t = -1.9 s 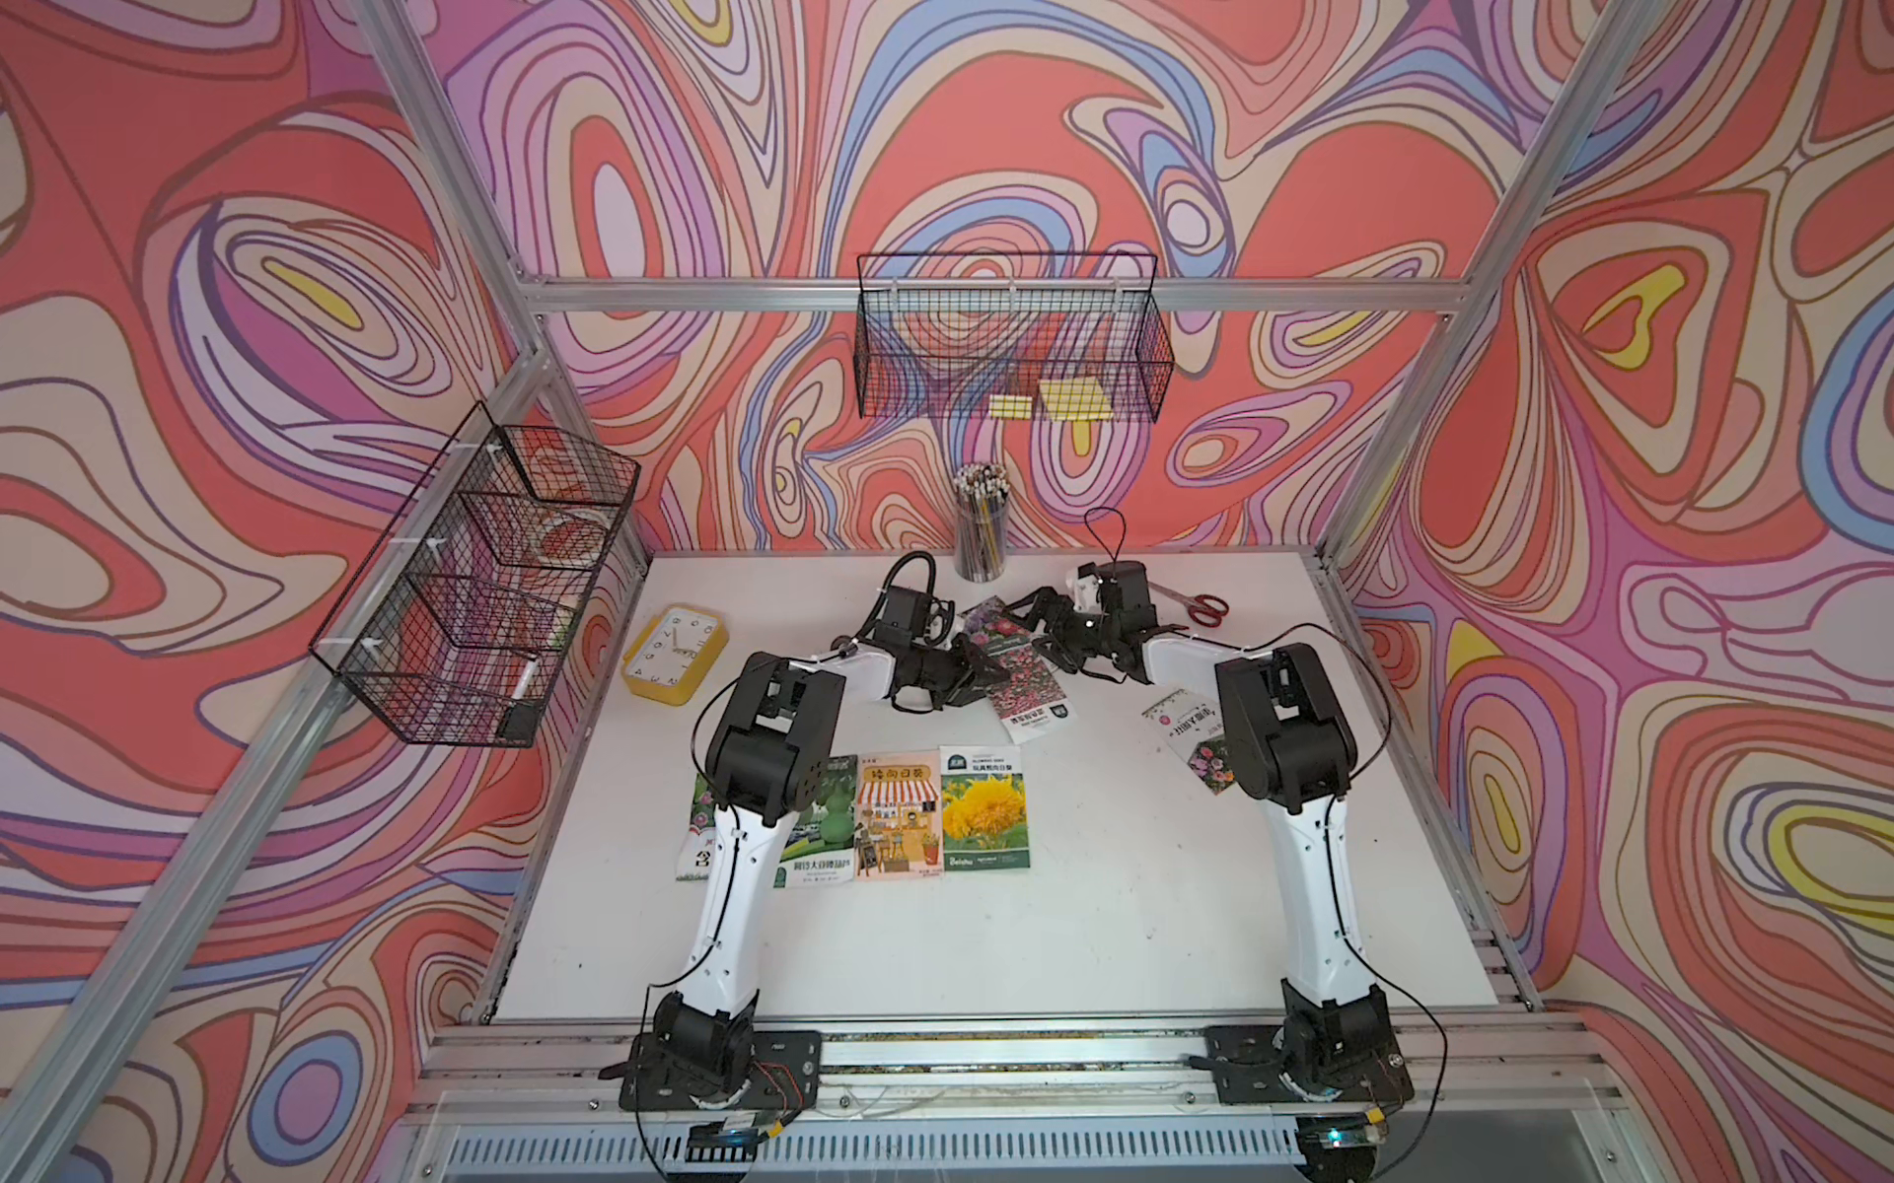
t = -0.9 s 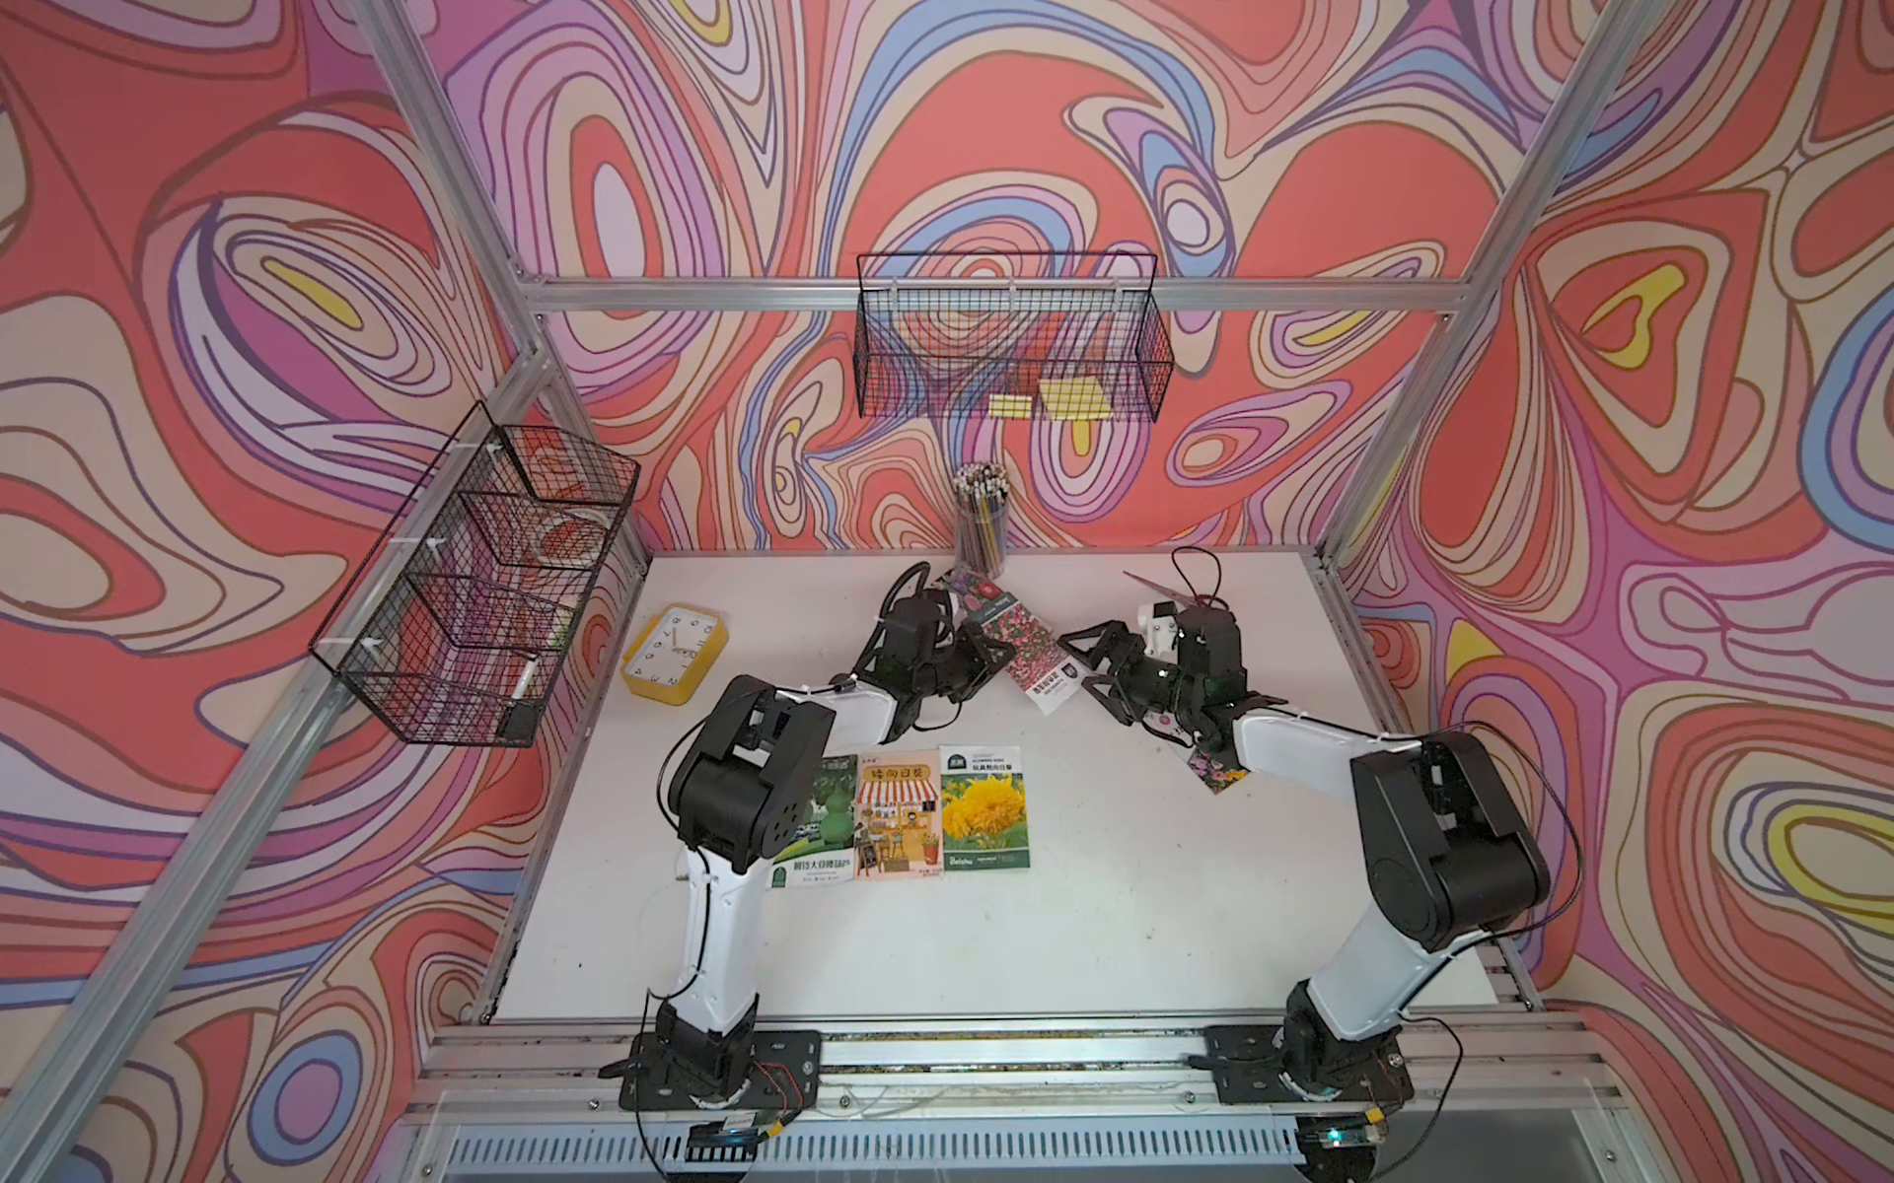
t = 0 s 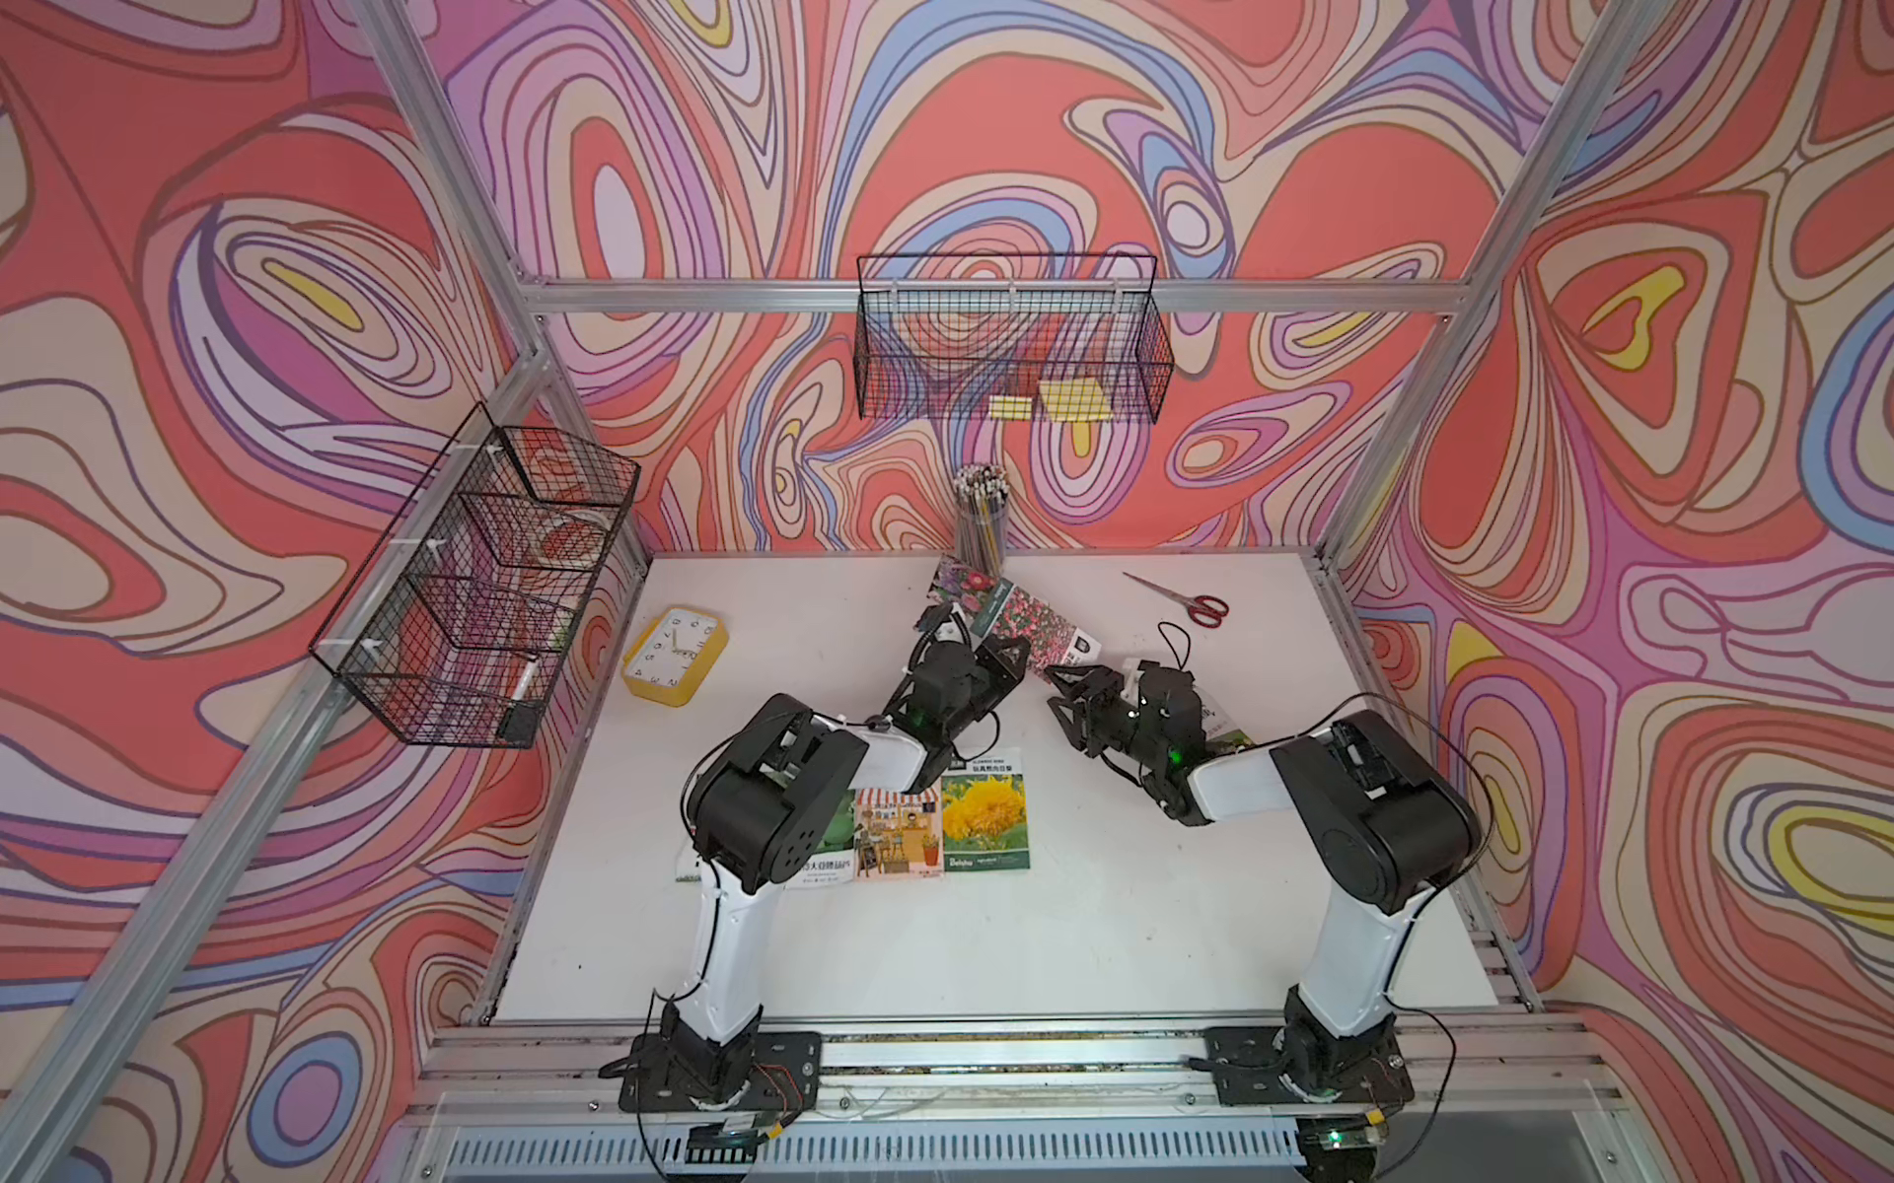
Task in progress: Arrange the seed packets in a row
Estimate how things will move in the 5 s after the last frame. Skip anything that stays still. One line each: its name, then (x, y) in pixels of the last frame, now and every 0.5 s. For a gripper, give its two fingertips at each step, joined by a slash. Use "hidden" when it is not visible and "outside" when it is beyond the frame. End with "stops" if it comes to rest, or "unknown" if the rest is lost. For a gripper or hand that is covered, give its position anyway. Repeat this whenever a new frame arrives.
pink flower seed packet: (1015, 618) (1042, 642) (1033, 661) (1026, 676) (1023, 683) (1023, 686) (1030, 698) (1041, 708) (1042, 697) (1037, 671) (1043, 701)
robot's left gripper: (1028, 642)/(1029, 641) (1026, 655)/(1047, 632) (976, 650)/(1003, 618) (1002, 650)/(1007, 629) (1000, 684)/(1016, 666) (1020, 659)/(1021, 650) (1031, 679)/(1032, 679) (1014, 685)/(1015, 684) (1013, 667)/(1014, 666) (1018, 649)/(1018, 648) (979, 672)/(1013, 633)
robot's right gripper: (1048, 668)/(1049, 698) (1074, 671)/(1074, 672) (1079, 655)/(1080, 656) (1064, 681)/(1064, 681) (1062, 690)/(1062, 690) (1071, 692)/(1072, 693) (1071, 690)/(1072, 691) (1096, 686)/(1110, 705) (1087, 669)/(1091, 702) (1054, 691)/(1053, 702) (1061, 715)/(1062, 716)

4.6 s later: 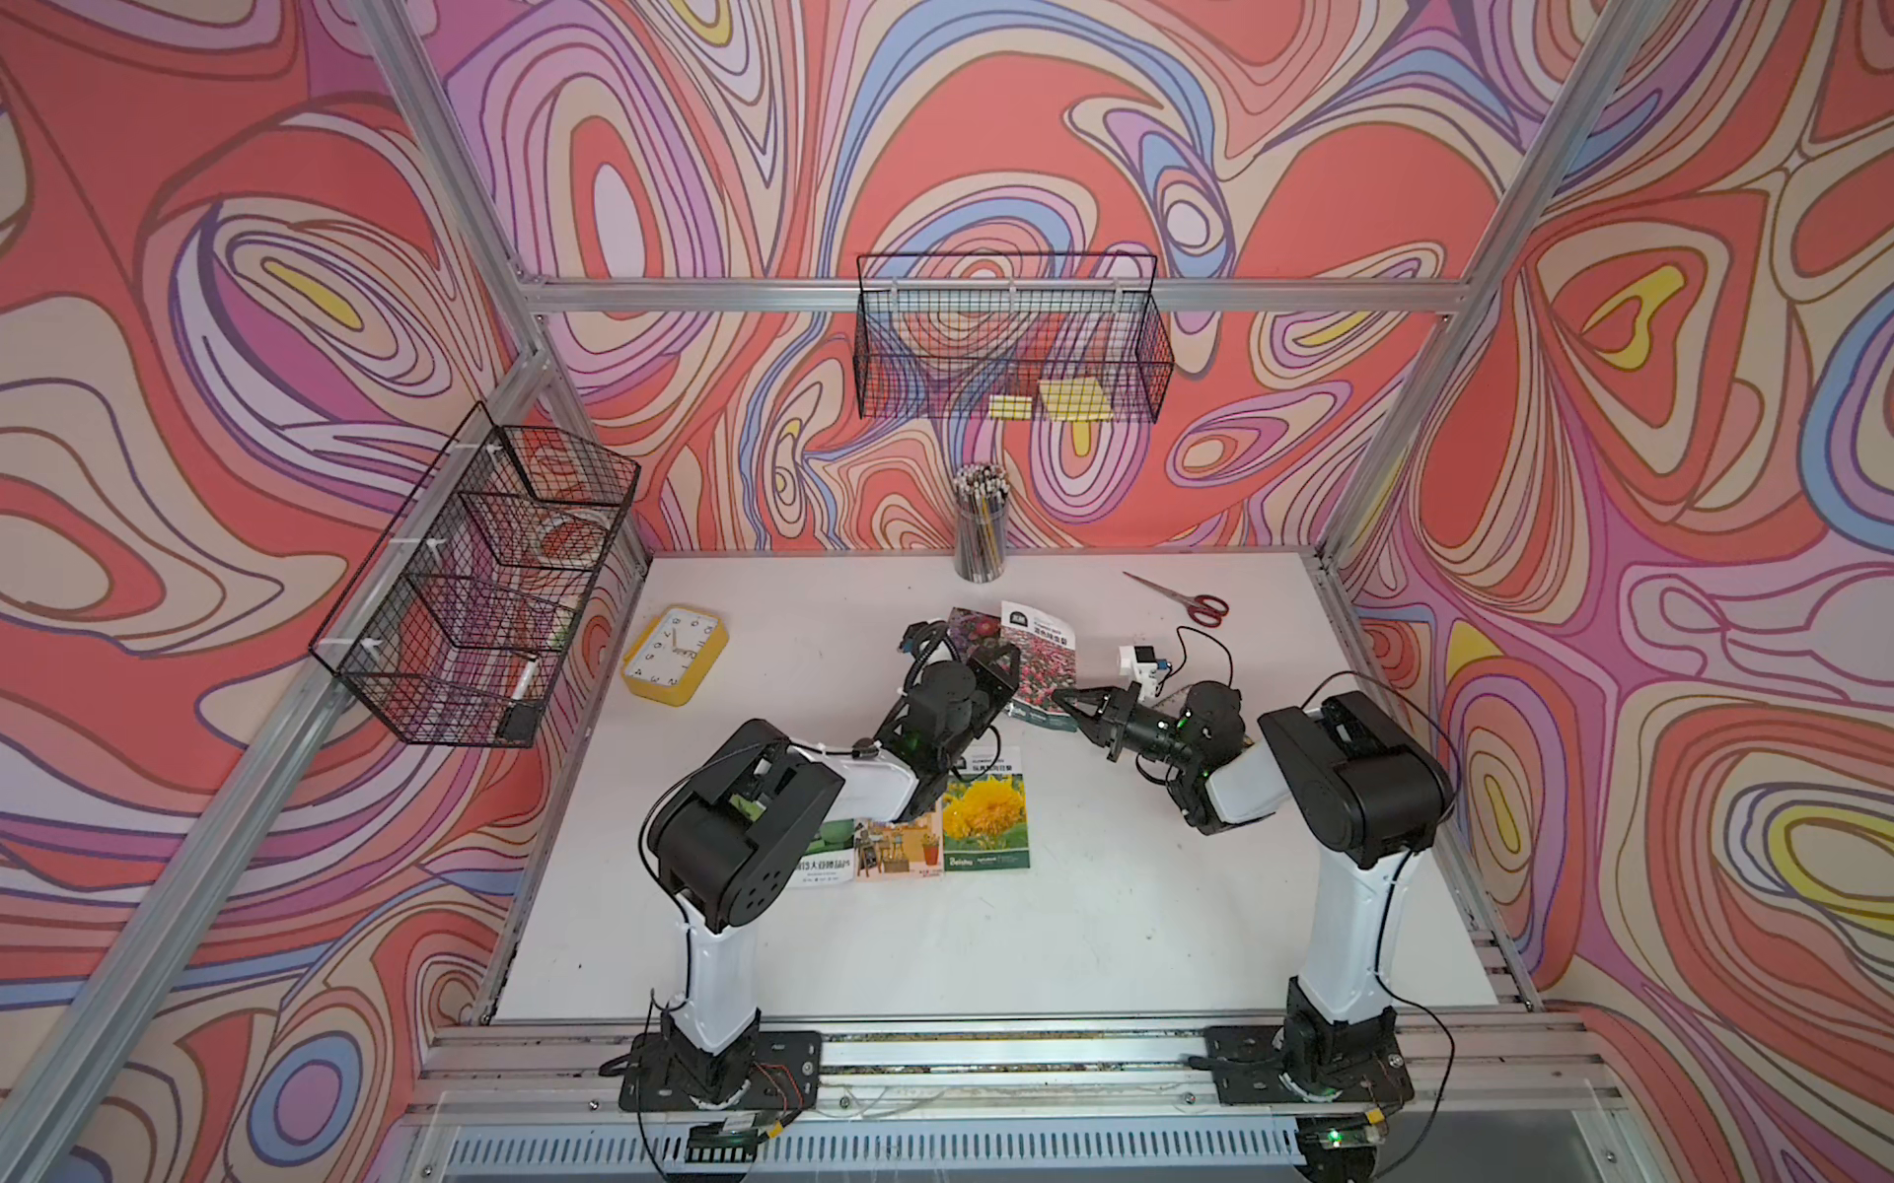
pink flower seed packet: (1036, 665) (1046, 712) (1066, 785) (1077, 802) stops
robot's left gripper: (1018, 650)/(1018, 649) (953, 672)/(992, 633) (935, 682)/(986, 654) (934, 692)/(984, 664) (934, 696)/(985, 668) (935, 699)/(986, 670) (937, 700)/(987, 671) (917, 673)/(964, 640) (961, 674)/(991, 634) (982, 670)/(1009, 628) (988, 671)/(1005, 644)
robot's right gripper: (1053, 695)/(1053, 696) (1068, 732)/(1068, 732) (1092, 805)/(1093, 806) (1102, 823)/(1103, 824) (1094, 825)/(1095, 825) (1090, 827)/(1092, 829) (1091, 773)/(1142, 795) (1037, 640)/(1087, 655) (1022, 605)/(1065, 620) (1010, 623)/(1034, 640) (1021, 637)/(1032, 653)

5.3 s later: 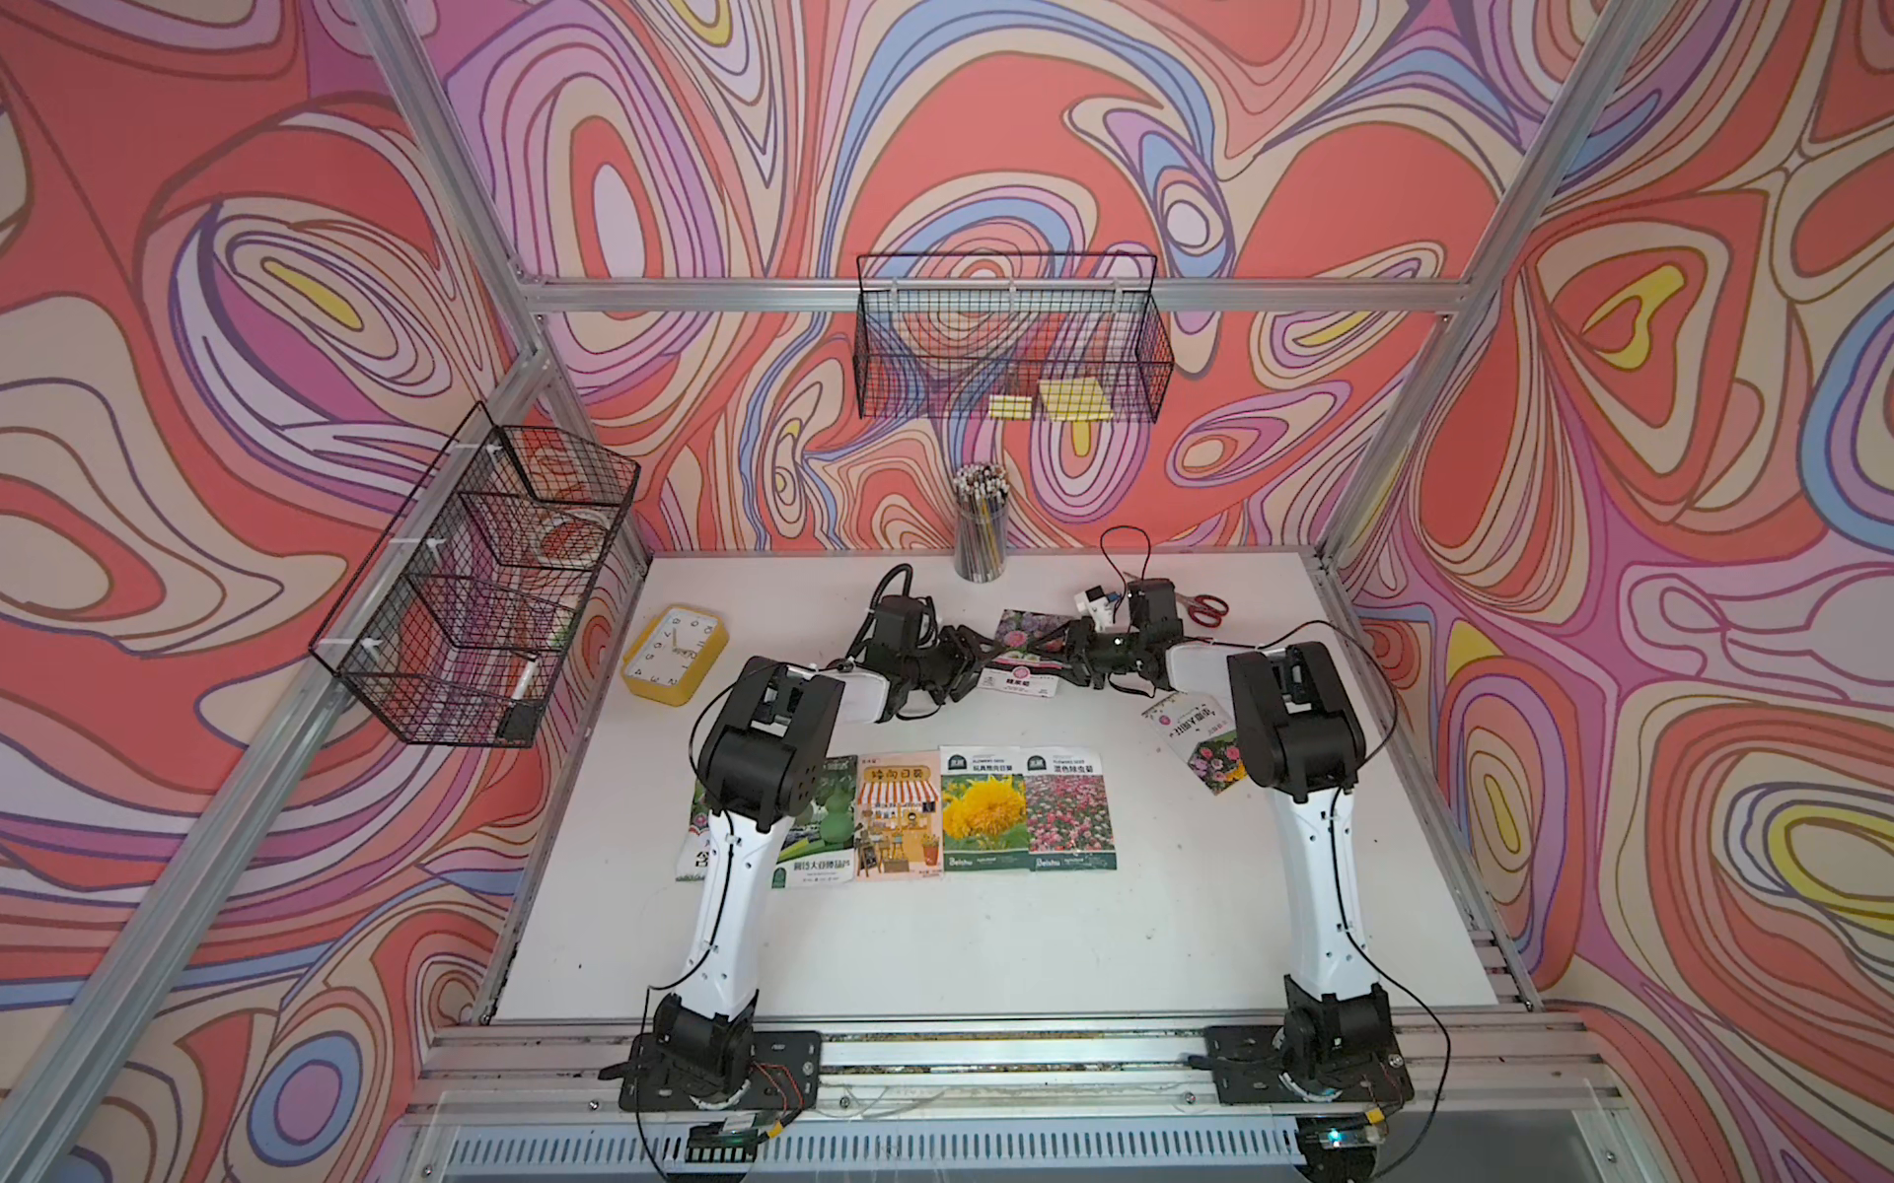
purple aster seed packet: (1027, 651) (1037, 647) (1048, 652) (1062, 677) (1080, 709) (1102, 745) (1121, 767) (1137, 784) (1154, 803) stops
white seed packet with multicoloured flowers: (1204, 739) (1204, 739) (1204, 739) (1204, 739) (1204, 739) (1197, 728) (1176, 696) (1160, 671) stops
robot's left gripper: (990, 673)/(1005, 649) (986, 682)/(1015, 643) (1000, 673)/(1018, 650) (1035, 670)/(1036, 669) (1062, 722)/(1063, 721) (1099, 752)/(1101, 752) (1102, 758)/(1104, 757) (1125, 781)/(1126, 780) (1128, 799)/(1130, 798) stops
robot's right gripper: (1029, 646)/(1037, 660) (1044, 649)/(1044, 650) (1061, 660)/(1061, 660) (1065, 664)/(1069, 670) (1156, 705)/(1188, 733) (1204, 744)/(1234, 780) (1179, 673)/(1199, 706) (1196, 676)/(1222, 708) (1175, 761)/(1195, 798) (1149, 765)/(1167, 802) (1141, 767)/(1159, 802)

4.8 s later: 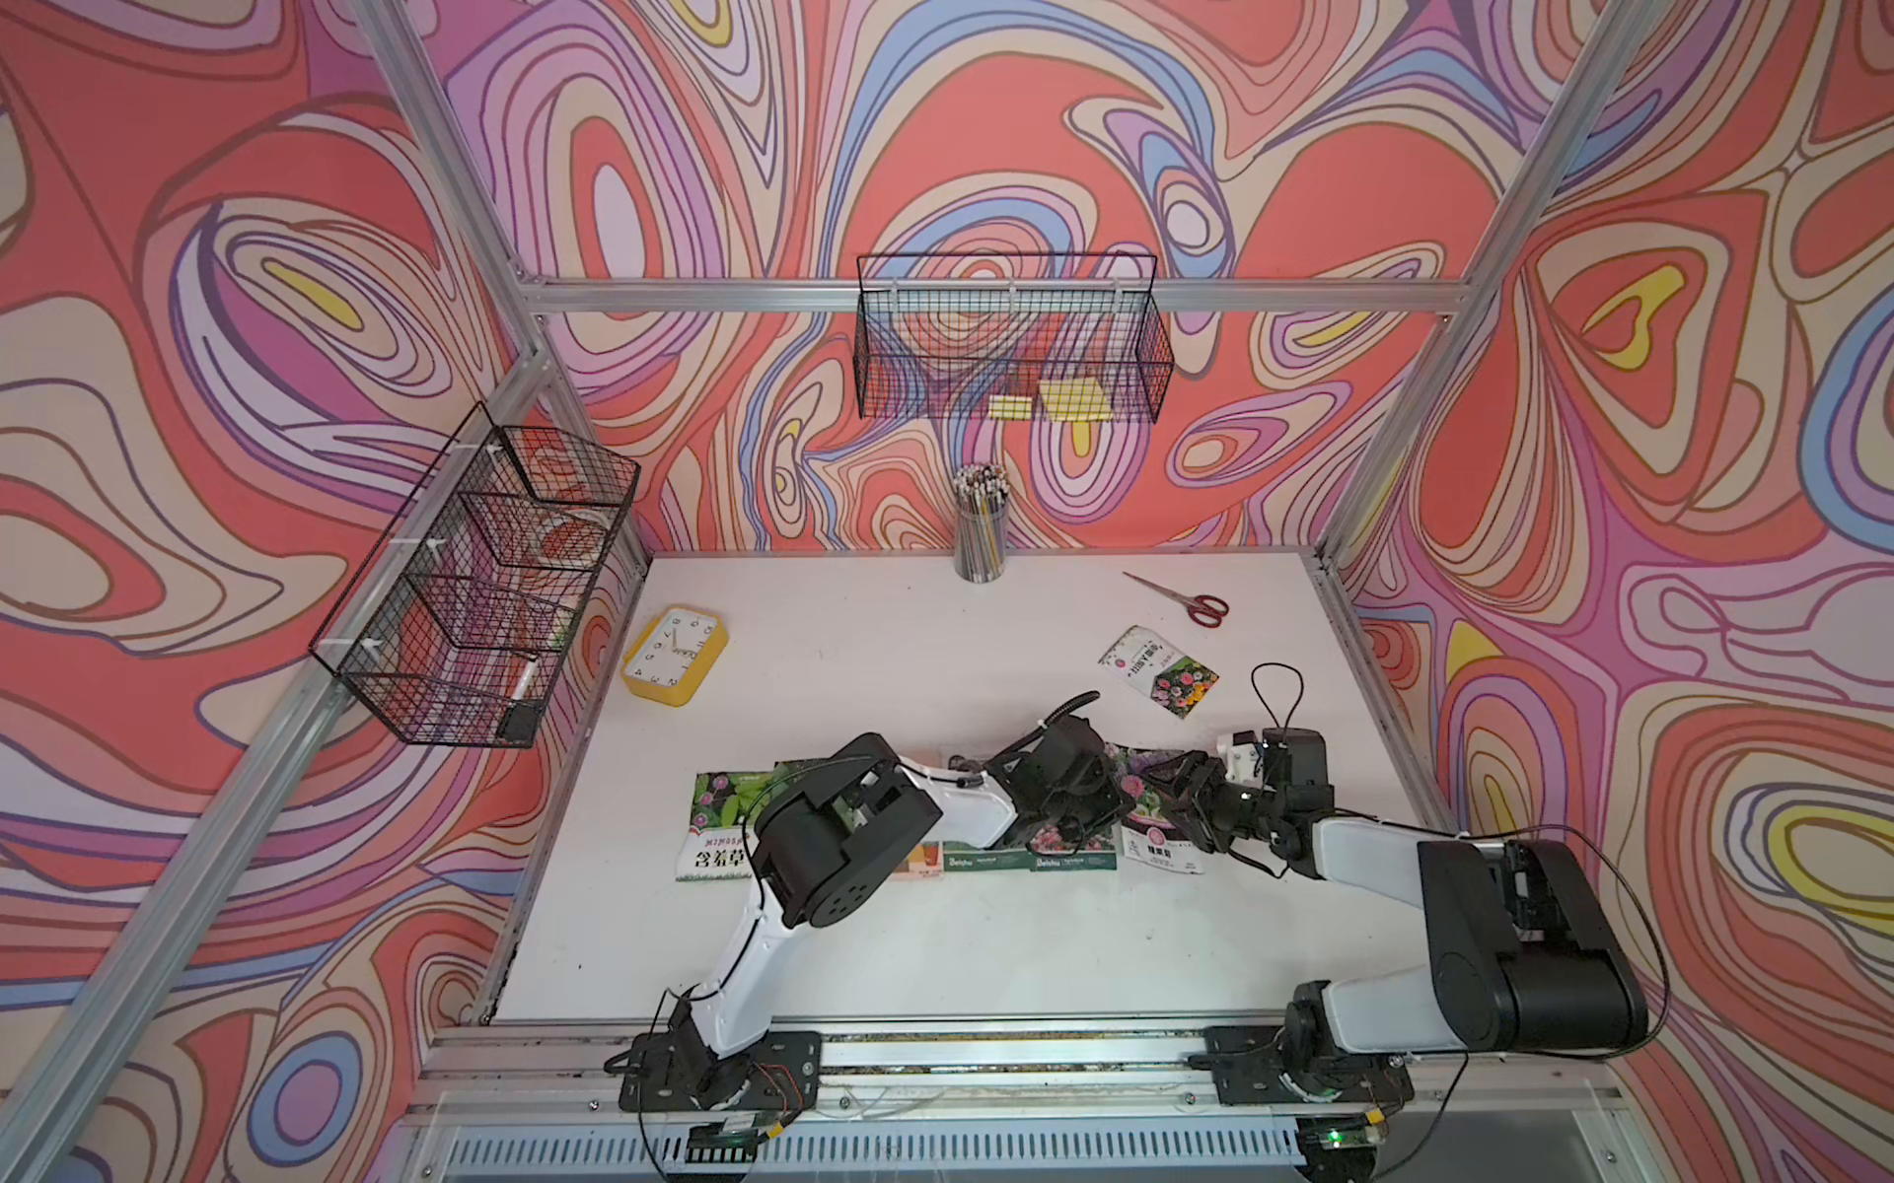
white seed packet with multicoloured flowers: (1160, 671) (1160, 671) (1160, 671) (1160, 671) (1159, 668) (1150, 662) (1141, 653) (1128, 629) (1161, 627) (1166, 652) (1133, 703)
robot's left gripper: (1135, 805)/(1136, 804) (1115, 797)/(1158, 779) (1105, 738)/(1156, 729) (1071, 698)/(1126, 675) (1086, 692)/(1134, 667) (1087, 653)/(1126, 627) (1117, 664)/(1120, 661) (1107, 653)/(1108, 653) (1138, 666)/(1139, 665) (1099, 672)/(1137, 651) (1070, 672)/(1092, 660)
robot's right gripper: (1142, 773)/(1161, 810) (1141, 761)/(1159, 795) (1137, 753)/(1156, 785) (1150, 649)/(1186, 687) (1151, 635)/(1195, 669) (1150, 631)/(1191, 664) (1134, 619)/(1167, 652) (1149, 656)/(1170, 700) (1143, 655)/(1145, 673) (1157, 673)/(1158, 674) (1135, 731)/(1135, 732)

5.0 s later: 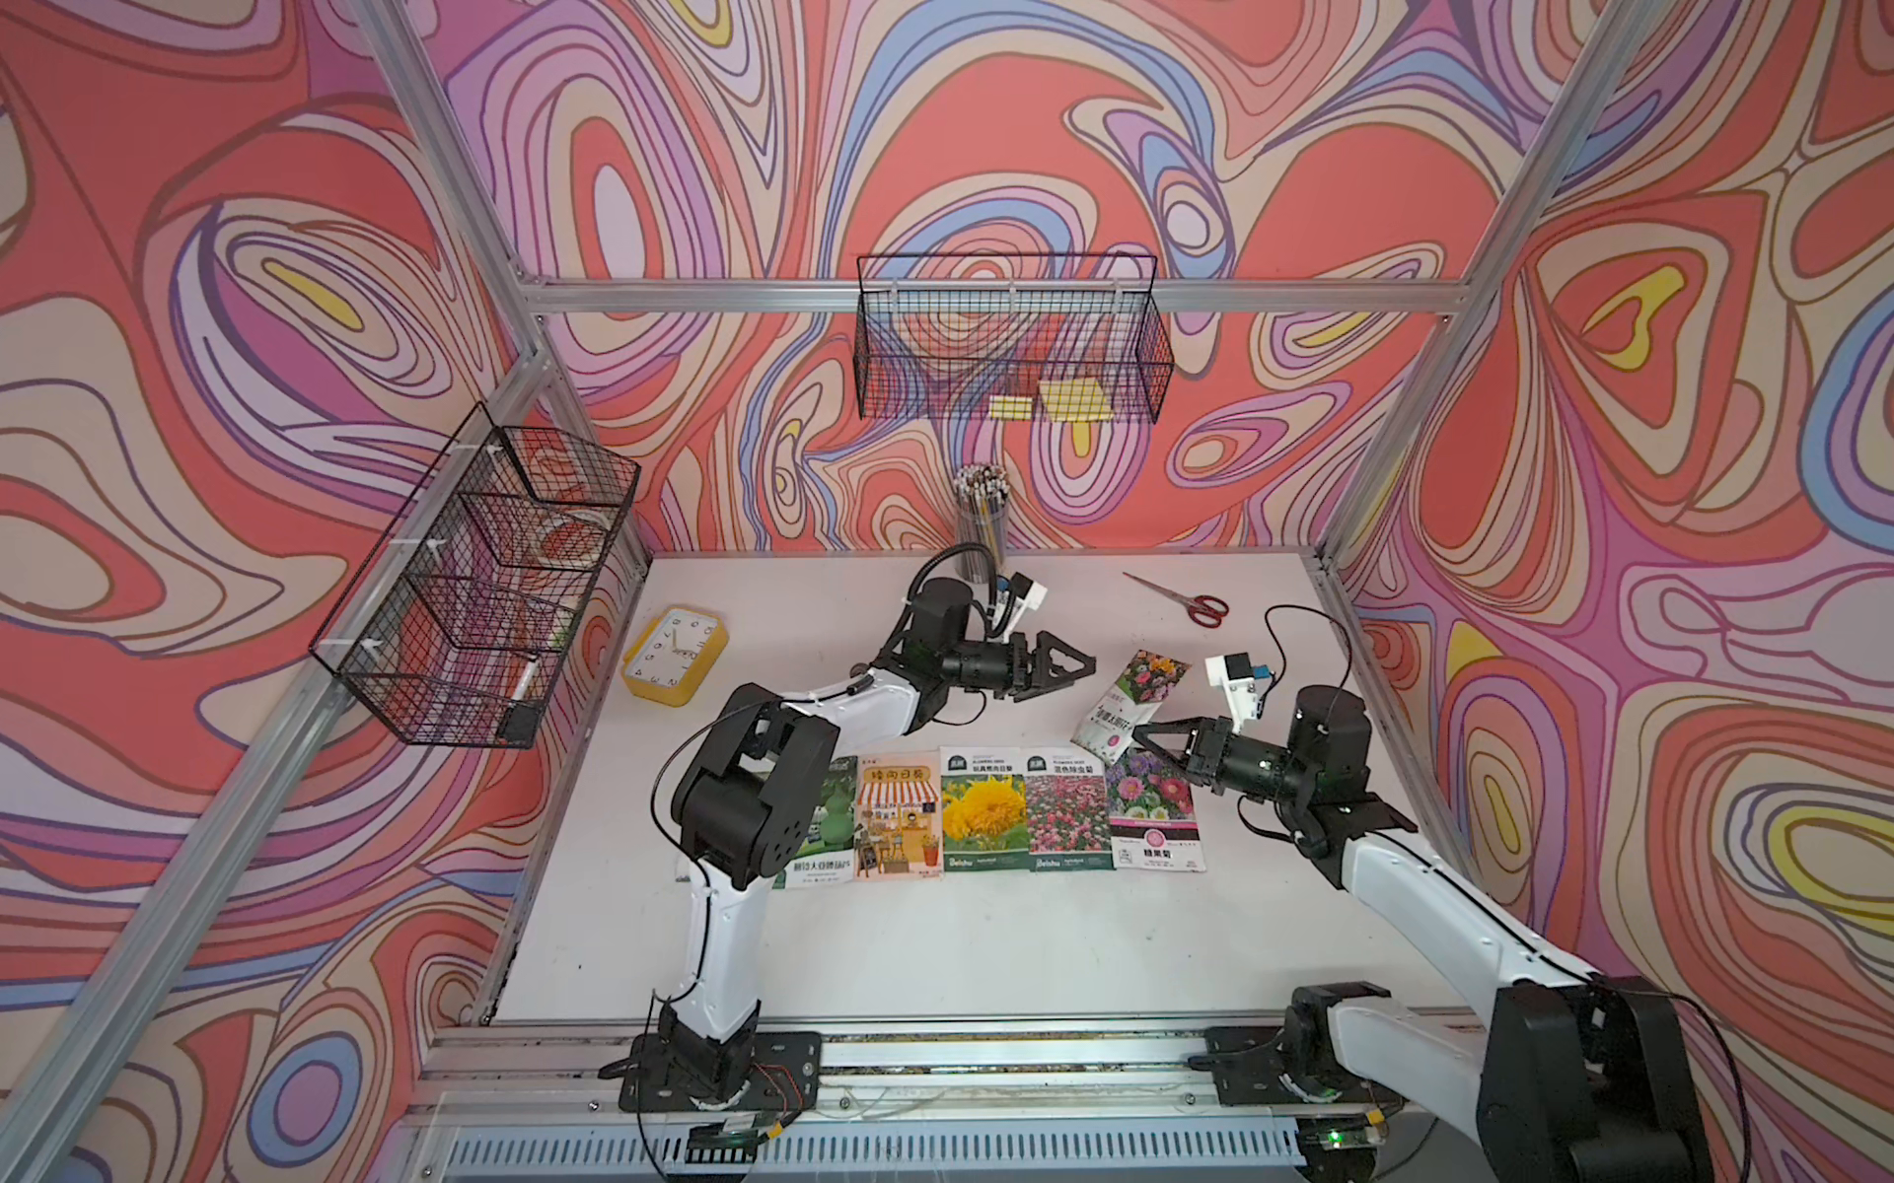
white seed packet with multicoloured flowers: (1131, 707) (1119, 713) (1110, 716) (1126, 732) (1217, 778) (1237, 793) (1249, 801) (1243, 793) (1234, 796) (1237, 819) (1240, 819)
robot's left gripper: (1073, 678)/(1094, 667) (1102, 706)/(1108, 687) (1098, 707)/(1101, 704) (1097, 713)/(1098, 713) (1227, 774)/(1228, 774) (1226, 777)/(1227, 776) (1227, 794)/(1229, 793) (1206, 802)/(1250, 781) (1177, 714)/(1231, 699) (1146, 727)/(1207, 712) (950, 640)/(1017, 624)
robot's right gripper: (1134, 730)/(1135, 731) (1129, 739)/(1129, 739) (1131, 753)/(1132, 753) (1133, 747)/(1143, 756) (1220, 703)/(1255, 738) (1221, 755)/(1246, 798) (1228, 767)/(1248, 813) (1232, 757)/(1251, 801) (1227, 768)/(1244, 810) (1229, 780)/(1248, 833) (1254, 712)/(1288, 768)

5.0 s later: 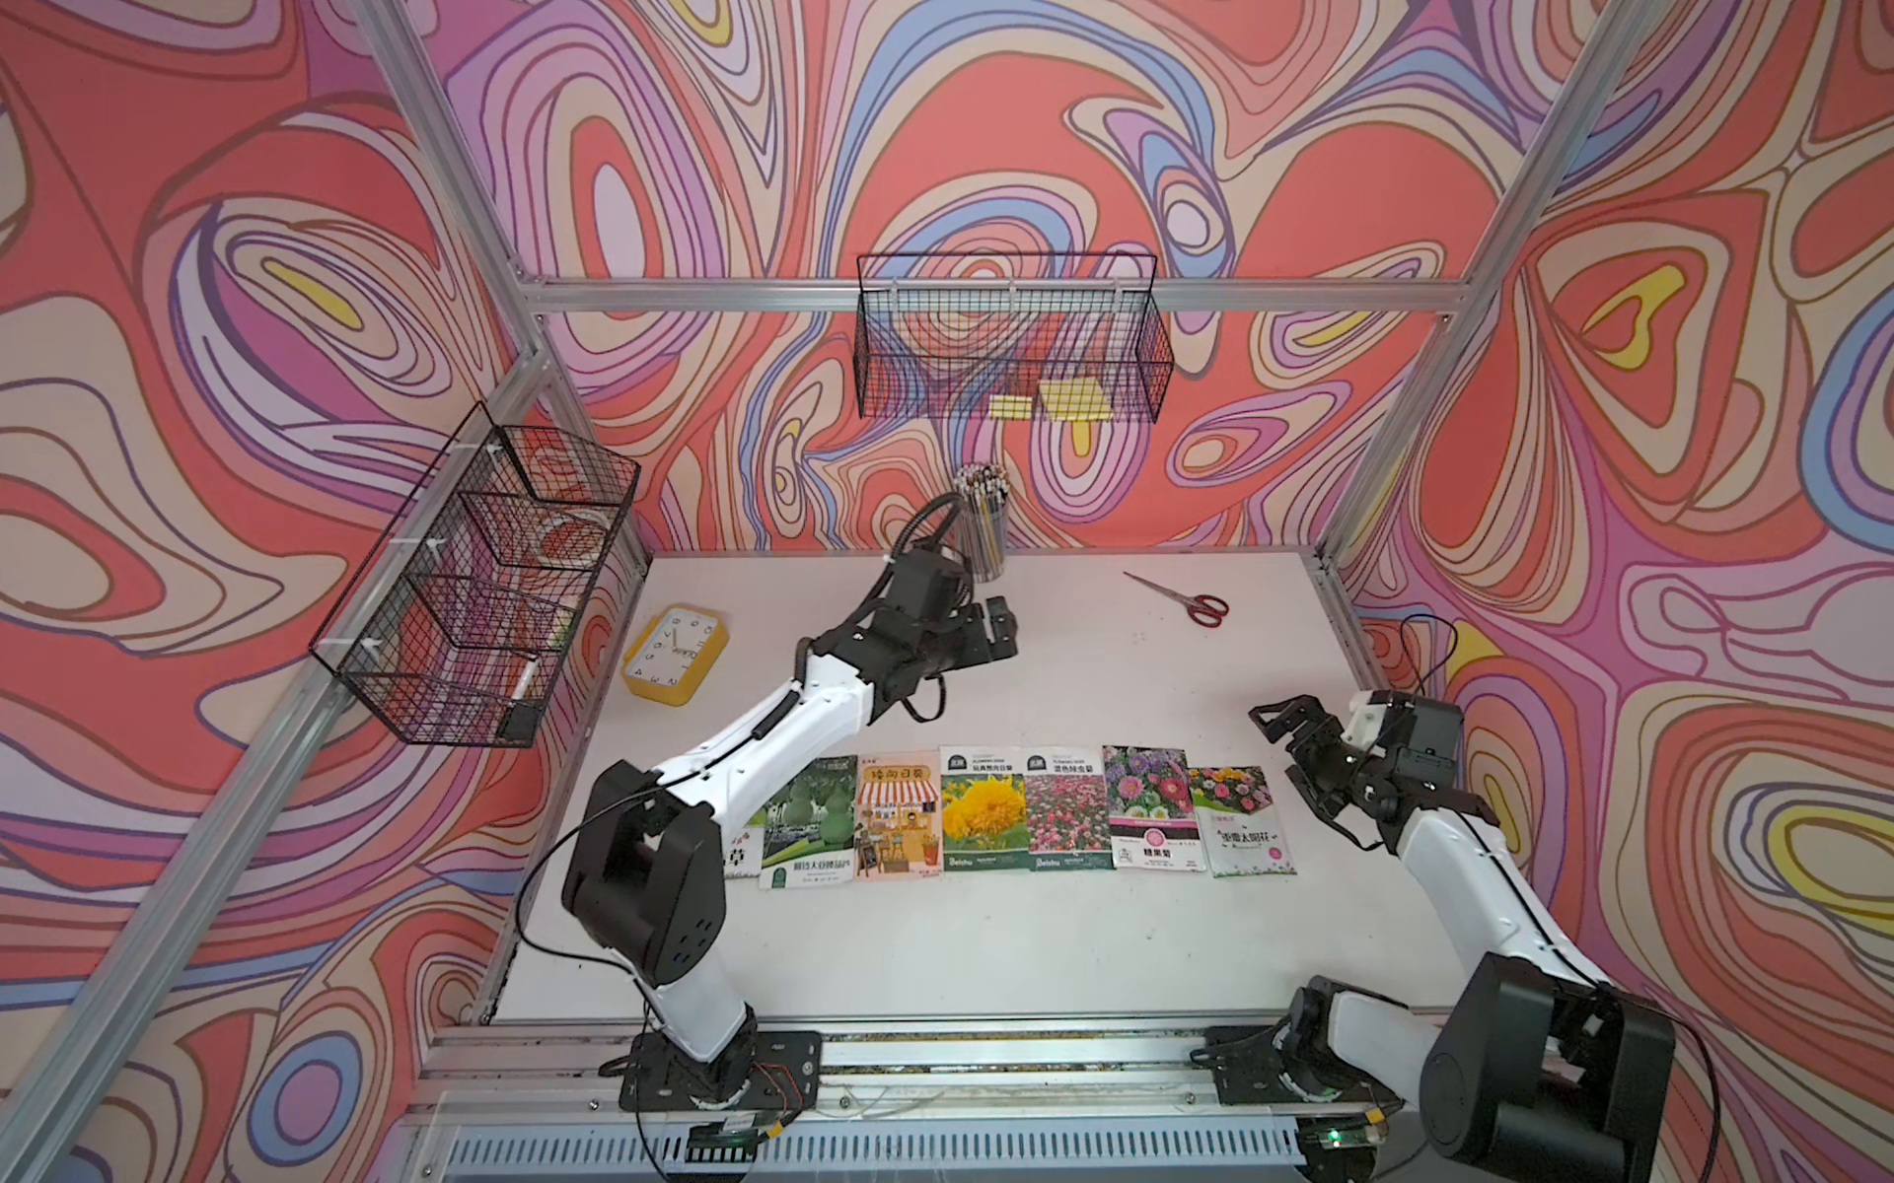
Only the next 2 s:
robot's left gripper: (950, 640)/(1017, 624) (727, 695)/(795, 674) (726, 725)/(795, 719) stops
robot's right gripper: (1254, 712)/(1288, 768) (1260, 684)/(1314, 726) (1210, 689)/(1276, 705) (1190, 683)/(1258, 687) (1191, 678)/(1259, 681)

